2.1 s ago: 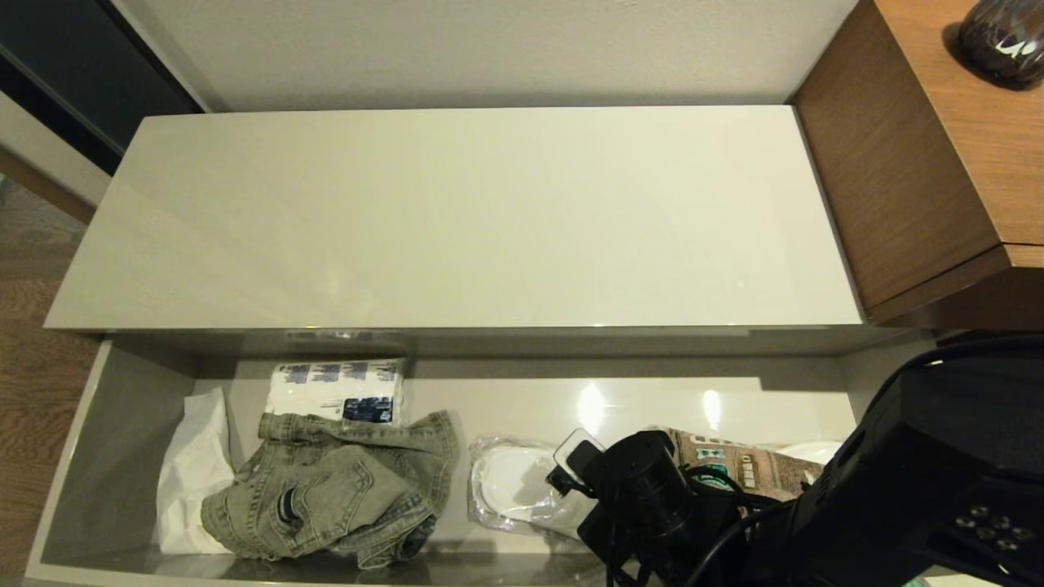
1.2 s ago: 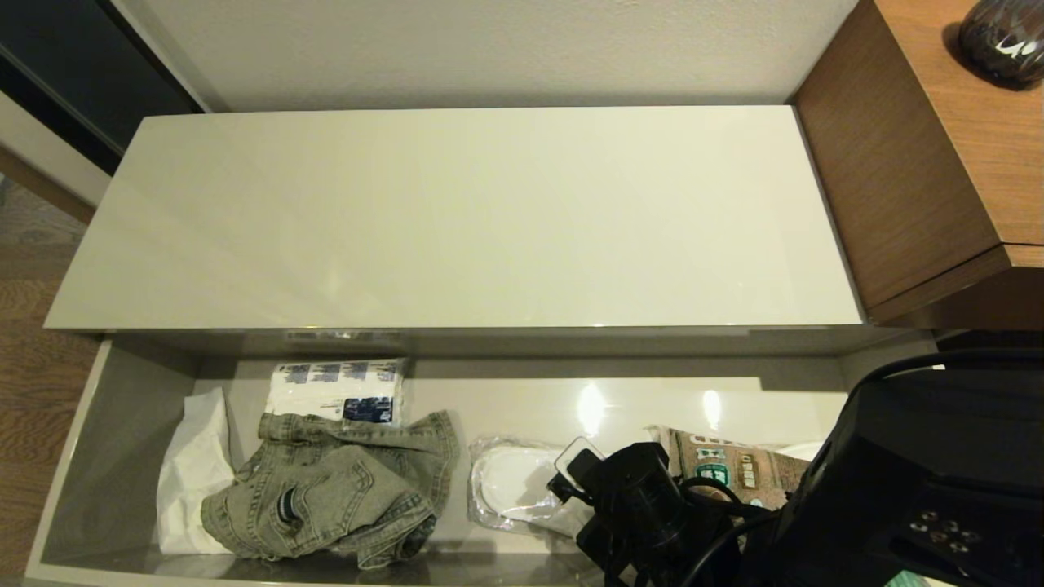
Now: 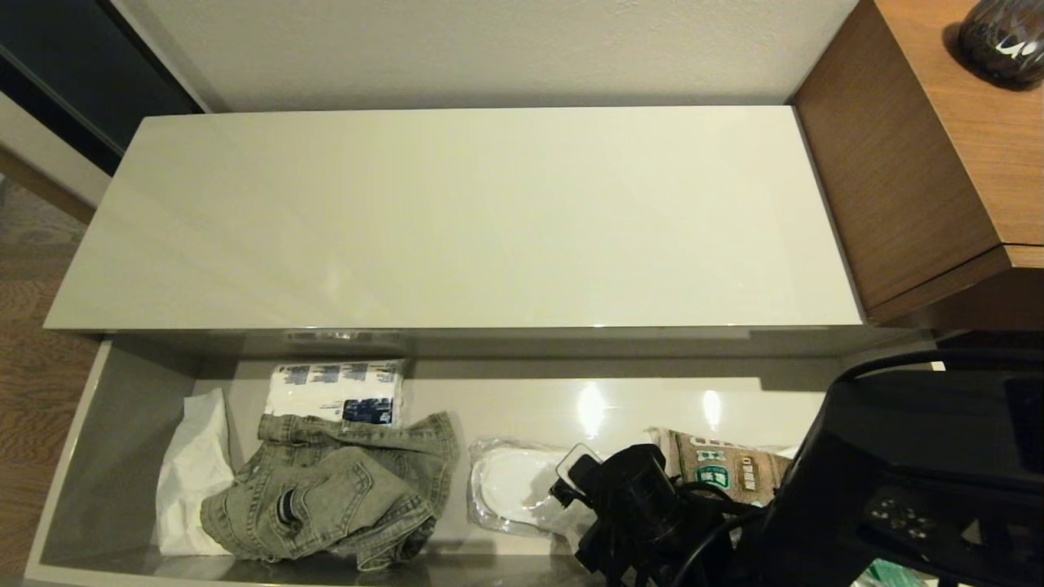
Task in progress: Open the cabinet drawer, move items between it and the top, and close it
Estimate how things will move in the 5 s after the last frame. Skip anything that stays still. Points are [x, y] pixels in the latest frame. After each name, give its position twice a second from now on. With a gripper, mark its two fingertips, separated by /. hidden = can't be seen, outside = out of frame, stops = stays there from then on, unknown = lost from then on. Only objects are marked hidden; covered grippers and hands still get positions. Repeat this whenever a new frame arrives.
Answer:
white slippers in plastic bag: [574, 499] [574, 499] [574, 499] [574, 499] [573, 504] [571, 508] [569, 511] [568, 515] [568, 519] [570, 509] [598, 477]
right gripper: [590, 479]/[542, 525] [593, 466]/[566, 528] [590, 462]/[565, 527] [585, 462]/[558, 525] [582, 463]/[556, 525] [580, 468]/[553, 528] [576, 476]/[554, 528] [573, 491]/[563, 521] [576, 498]/[570, 514] [580, 491]/[573, 506] [619, 469]/[613, 483]

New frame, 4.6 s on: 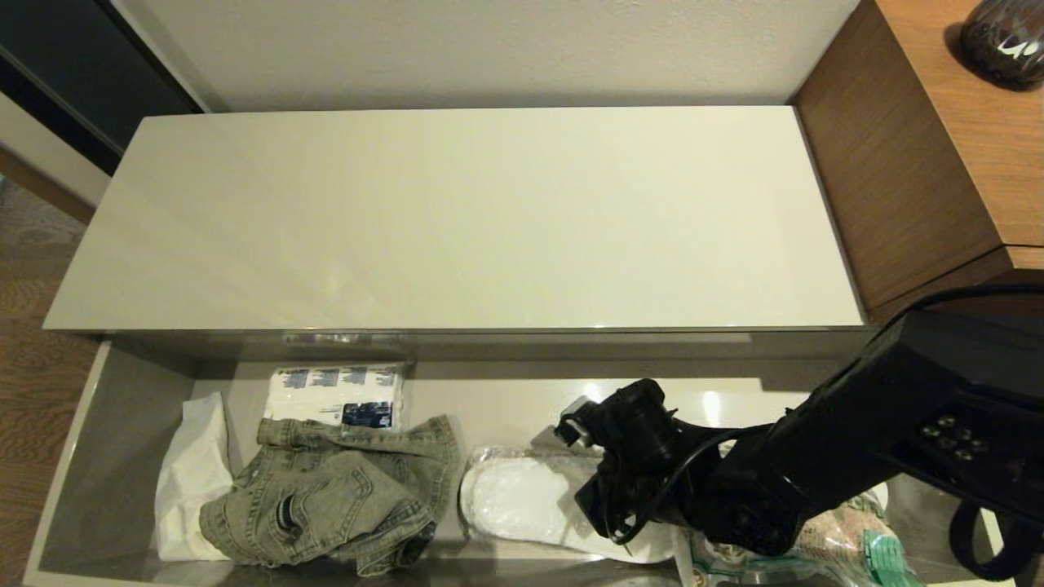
white slippers in plastic bag: [571, 507] [605, 470] [638, 436] [666, 425] [670, 401] stops
right gripper: [581, 489]/[574, 504] [629, 464]/[623, 478] [677, 437]/[673, 450] [728, 396]/[724, 408] [772, 344]/[766, 359] [770, 417]/[748, 467] [701, 457]/[685, 518] [679, 443]/[649, 505] [679, 437]/[649, 501] [683, 432]/[652, 495] [689, 427]/[658, 490]

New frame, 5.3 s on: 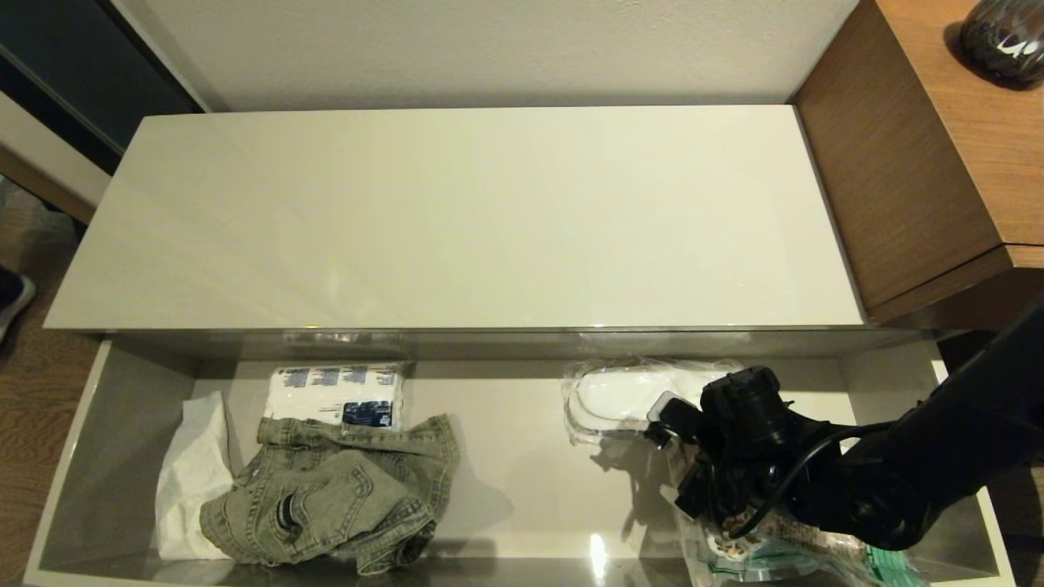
right gripper: [693, 424]/[662, 488] [704, 419]/[673, 483] [708, 401]/[672, 453] [708, 392]/[668, 438] [705, 391]/[663, 438] [699, 386]/[656, 431] [695, 387]/[651, 432] [693, 390]/[650, 435] [683, 399]/[655, 429] [679, 407]/[663, 424] [679, 411]/[669, 422]

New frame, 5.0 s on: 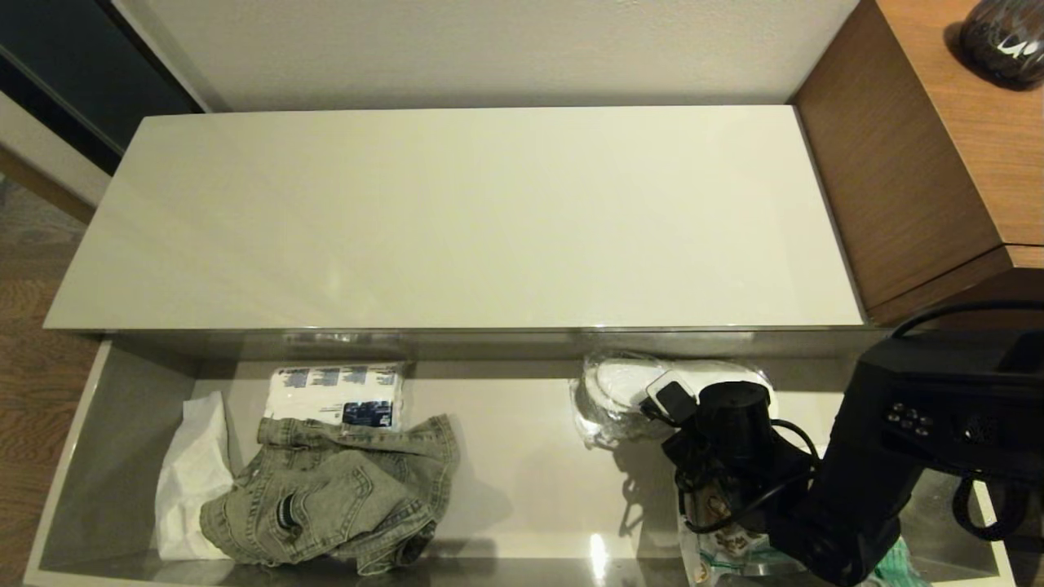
white slippers in plastic bag: [682, 400] [693, 415] [708, 442] [720, 433] [718, 378] [744, 315] [793, 260] [813, 234] [823, 220] [832, 207] [840, 207]
right gripper: [679, 411]/[669, 422] [688, 422]/[678, 433] [701, 442]/[691, 453] [710, 435]/[701, 446] [715, 382]/[706, 393] [743, 318]/[734, 330] [787, 261]/[780, 273] [801, 237]/[795, 249] [804, 225]/[797, 236] [807, 213]/[800, 224] [829, 199]/[814, 206]

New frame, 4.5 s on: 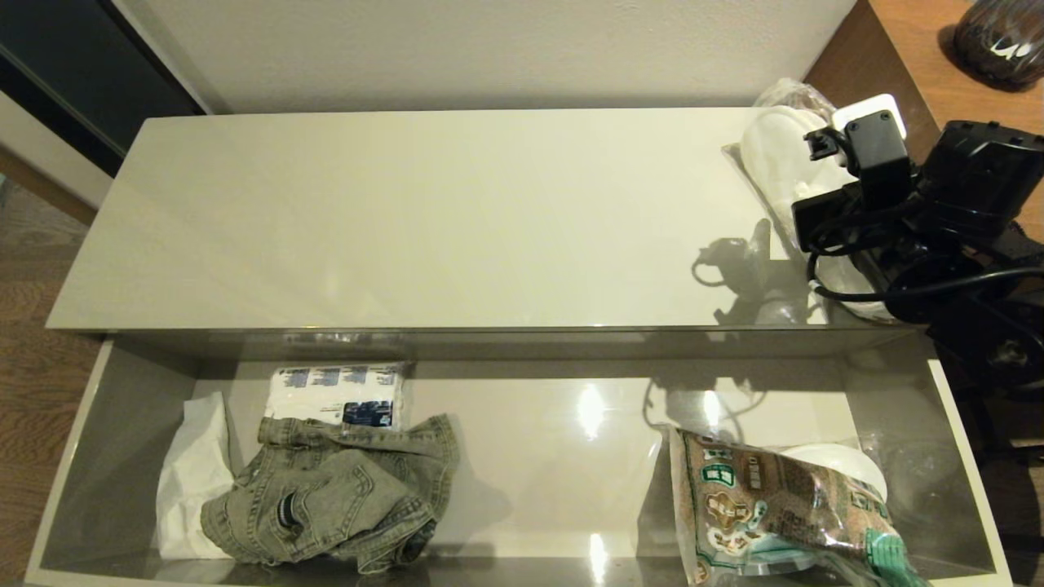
right gripper: [806, 214]/[799, 225] [828, 200]/[813, 207] [849, 186]/[827, 190] [902, 220]/[881, 224] [990, 335]/[976, 343] outside outside [993, 452]/[944, 532] [918, 446]/[883, 498] [859, 479]/[854, 492] [791, 476]/[786, 488]

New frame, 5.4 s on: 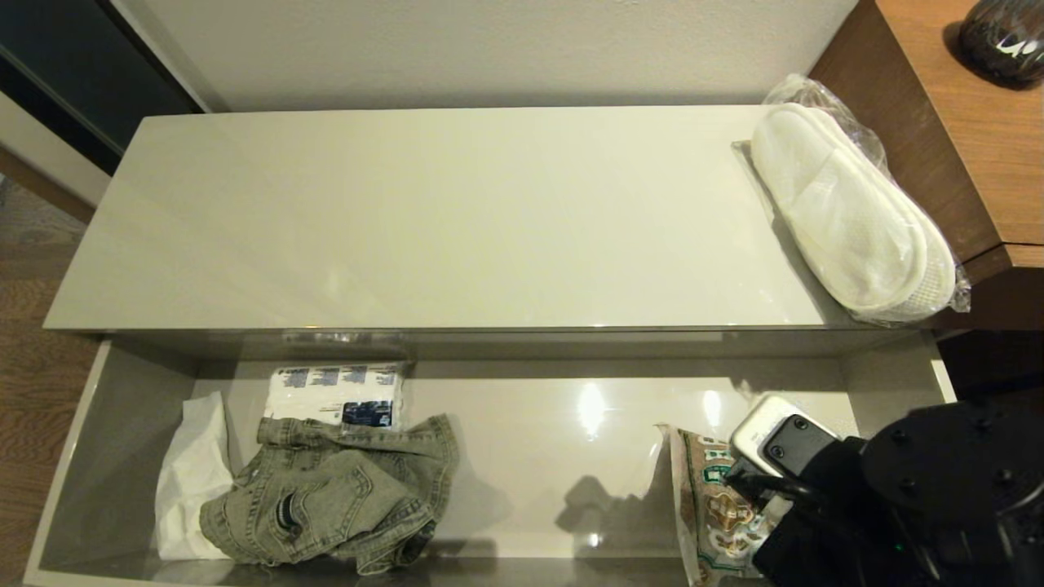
right gripper: [755, 497]/[749, 509] [750, 489]/[742, 505] [866, 416]/[840, 496] outside outside outside outside outside outside outside outside

